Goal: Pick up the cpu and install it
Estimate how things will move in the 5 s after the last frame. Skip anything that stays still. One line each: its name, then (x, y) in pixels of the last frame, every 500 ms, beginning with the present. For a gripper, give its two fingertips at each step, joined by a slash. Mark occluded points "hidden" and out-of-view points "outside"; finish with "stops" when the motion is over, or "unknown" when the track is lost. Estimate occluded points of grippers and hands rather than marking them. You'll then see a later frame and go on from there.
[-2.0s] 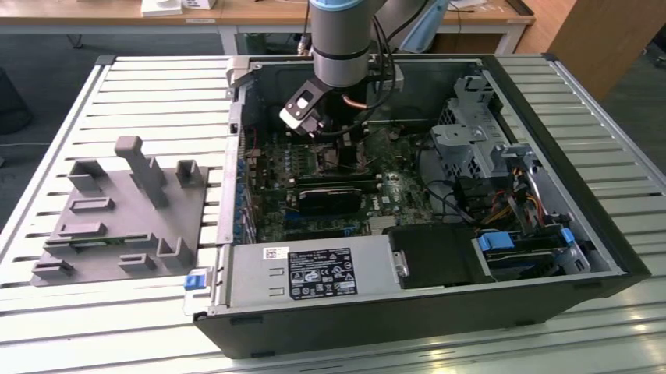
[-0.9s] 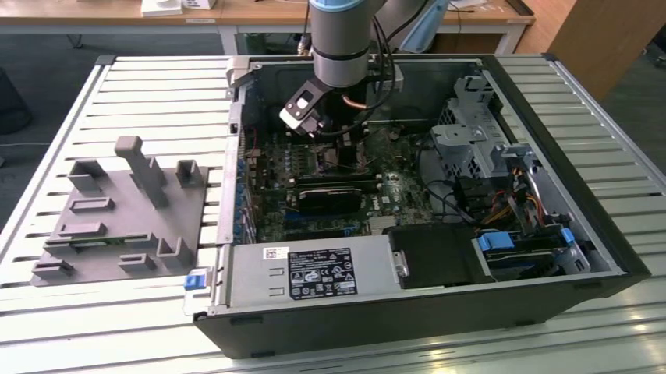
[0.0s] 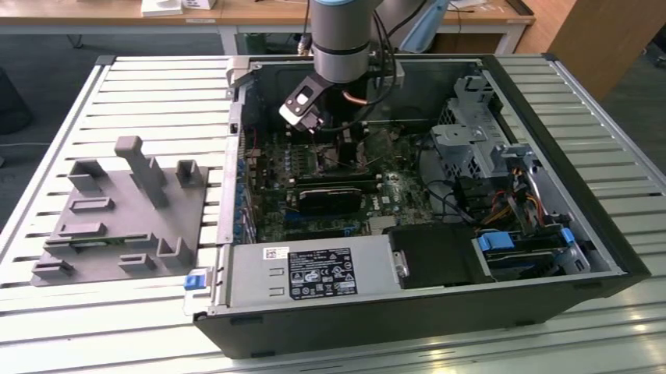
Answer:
gripper: (344, 180)/(339, 159) (344, 177)/(340, 158) (343, 172)/(341, 162) (343, 166)/(342, 165) (343, 164)/(342, 164) (343, 162)/(343, 162) (343, 161)/(343, 161) (343, 158)/(343, 158) (343, 153)/(343, 152) (344, 146)/(344, 145) (345, 147)/(345, 147)

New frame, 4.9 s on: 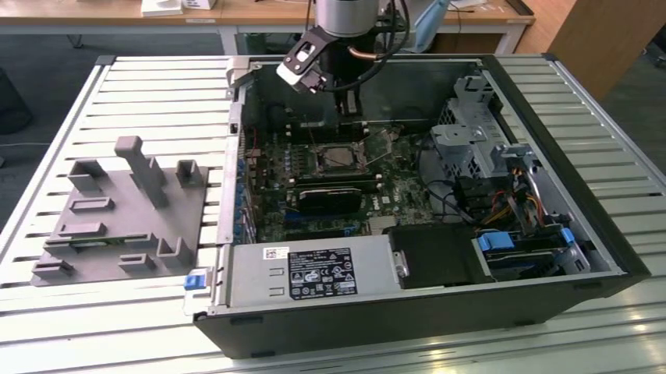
gripper: (345, 146)/(344, 145) (347, 150)/(347, 149) (359, 149)/(359, 149) (364, 147)/(364, 146) (371, 146)/(371, 146) (379, 147)/(378, 147) (382, 148)/(382, 148) (385, 148)/(385, 148) (389, 148)/(389, 147) (393, 146)/(393, 146) (397, 146)/(397, 145)

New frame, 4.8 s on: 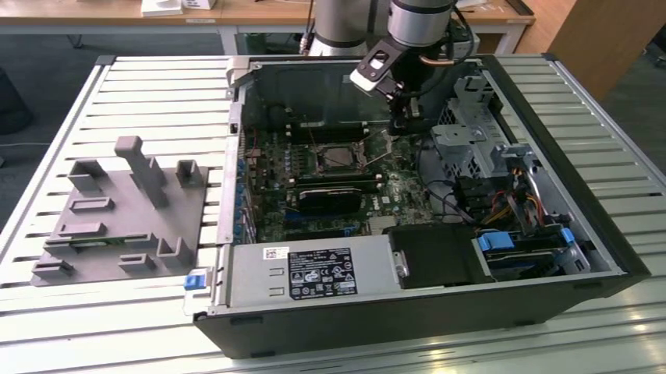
metal CPU socket cover: (376, 146) (376, 146) (376, 146) (376, 146) (375, 146) (373, 145) (369, 143) (364, 142) (361, 142) (352, 148) (339, 158)
gripper: (395, 146)/(395, 146) (399, 146)/(399, 145) (402, 146)/(402, 146) (401, 149)/(401, 149) (399, 151)/(399, 150) (394, 149)/(394, 149) (389, 148)/(389, 148) (380, 149)/(380, 149) (374, 150)/(374, 149) (369, 151)/(369, 150) (366, 152)/(366, 151)

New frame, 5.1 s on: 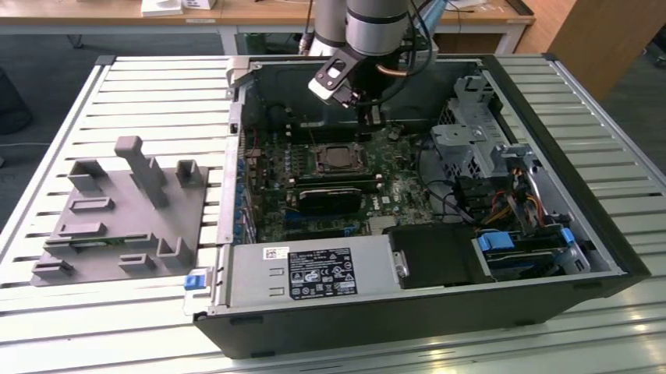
gripper: (365, 152)/(365, 152) (361, 154)/(361, 154) (358, 155)/(358, 154) (355, 155)/(355, 155) (350, 155)/(350, 155) (346, 156)/(346, 156) (342, 156)/(342, 156) (340, 157)/(339, 156) (338, 156)/(338, 156) (339, 151)/(338, 151) (339, 148)/(339, 147)

